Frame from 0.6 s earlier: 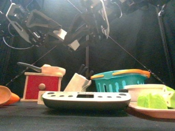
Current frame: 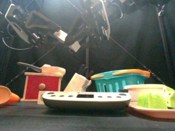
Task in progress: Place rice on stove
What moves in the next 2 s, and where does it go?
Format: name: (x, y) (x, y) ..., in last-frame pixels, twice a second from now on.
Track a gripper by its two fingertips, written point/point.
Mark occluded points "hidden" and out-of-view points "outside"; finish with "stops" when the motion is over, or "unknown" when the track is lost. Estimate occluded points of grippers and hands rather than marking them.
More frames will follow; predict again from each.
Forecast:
light wooden rice block: (68, 41) (82, 49) (97, 58) (106, 69) (107, 80)
robot's left gripper: (65, 38)/(58, 25) (61, 38)/(53, 26) (59, 38)/(51, 25) stops
robot's right gripper: (66, 40)/(74, 49) (73, 45)/(82, 54) (95, 58)/(109, 65) (96, 69)/(114, 77) (96, 81)/(115, 89)

